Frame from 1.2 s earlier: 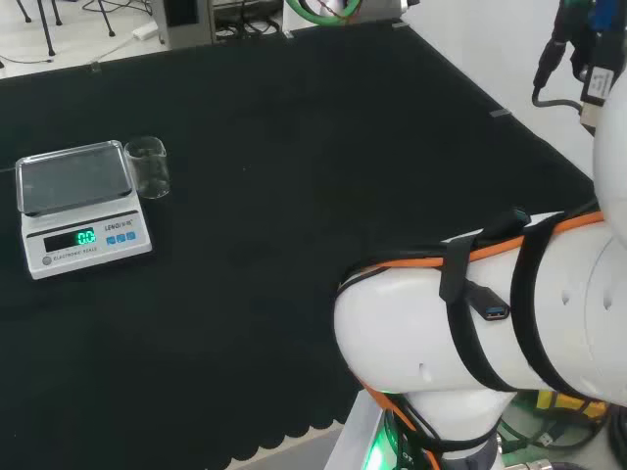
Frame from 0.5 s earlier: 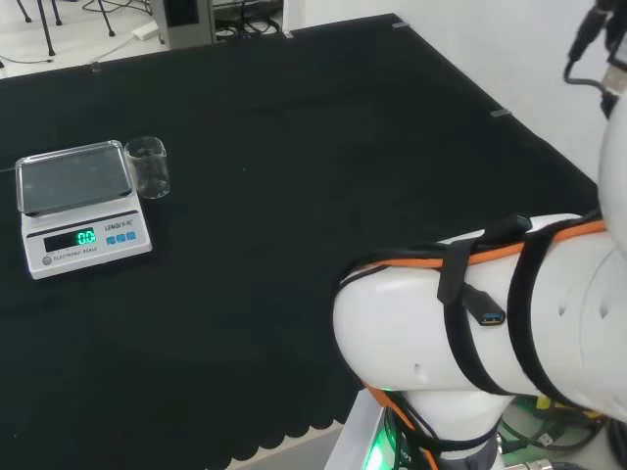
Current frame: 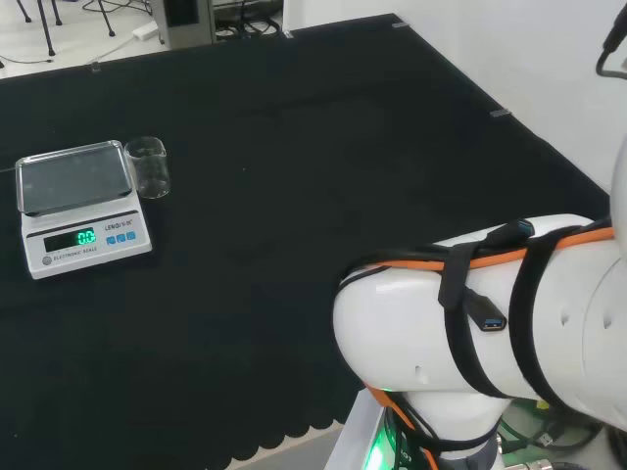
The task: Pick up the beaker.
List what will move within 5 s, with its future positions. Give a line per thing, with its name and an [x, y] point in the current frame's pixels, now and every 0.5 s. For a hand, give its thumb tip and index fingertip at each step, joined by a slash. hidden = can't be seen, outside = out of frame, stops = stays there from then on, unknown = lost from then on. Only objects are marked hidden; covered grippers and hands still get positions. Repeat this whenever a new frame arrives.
white robot hand: outside outside outside [189, 112]/[208, 41] [160, 116]/[177, 47] [125, 120]/[138, 55] [122, 135]/[134, 75] [128, 153]/[138, 97] [135, 167]/[144, 114] [144, 180]/[151, 127] [149, 184]/[147, 135]

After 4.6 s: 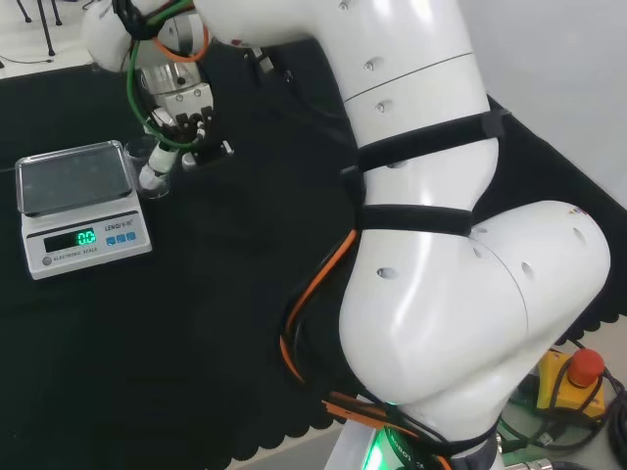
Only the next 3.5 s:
clear glass beaker: [148, 167] [148, 167] [148, 167] [146, 158] [144, 149] [140, 127] [123, 103] [103, 103]
white robot hand: [147, 181]/[151, 128] [150, 184]/[146, 137] [150, 187]/[141, 147] [146, 177]/[139, 136] [142, 167]/[137, 125] [138, 146]/[133, 102] [121, 123]/[117, 76] [102, 123]/[97, 74]

